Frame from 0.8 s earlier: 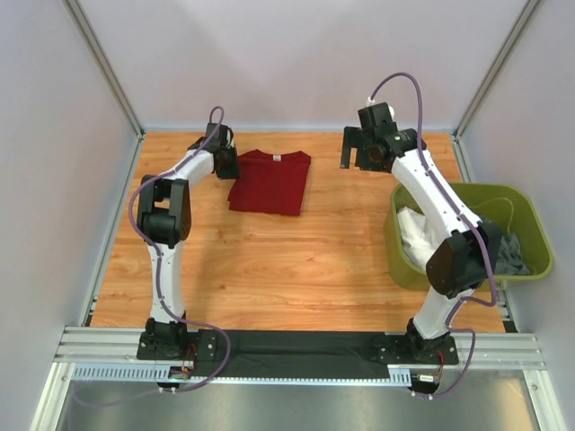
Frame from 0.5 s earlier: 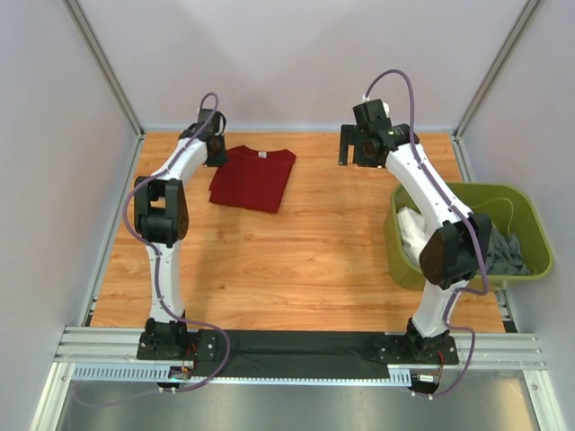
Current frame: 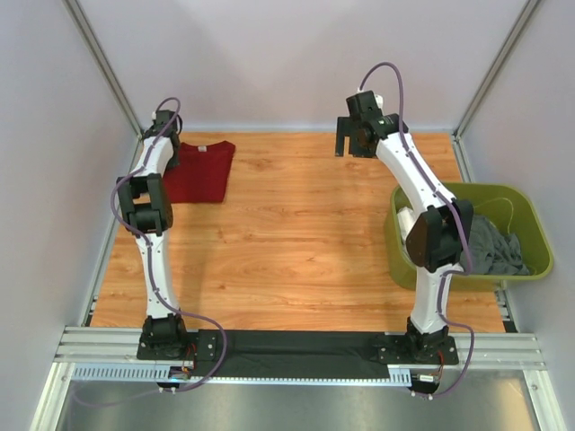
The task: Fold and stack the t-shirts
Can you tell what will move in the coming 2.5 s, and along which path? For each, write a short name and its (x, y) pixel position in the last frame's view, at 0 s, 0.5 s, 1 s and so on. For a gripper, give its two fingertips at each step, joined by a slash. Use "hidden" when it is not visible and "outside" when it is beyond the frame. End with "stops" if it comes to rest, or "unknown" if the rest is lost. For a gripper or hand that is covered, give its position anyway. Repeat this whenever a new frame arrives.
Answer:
dark red folded t-shirt: (195, 172) (175, 169) (169, 167) stops
robot's left gripper: (162, 170)/(162, 170) (140, 159)/(140, 159) (125, 163)/(138, 164) (122, 148)/(149, 142) (157, 175)/(186, 169) (158, 215)/(187, 207)
robot's right gripper: (345, 154)/(376, 156) (341, 156)/(370, 157) (338, 152)/(368, 153) (338, 142)/(369, 145) (367, 166)/(402, 170) (372, 205)/(405, 207)

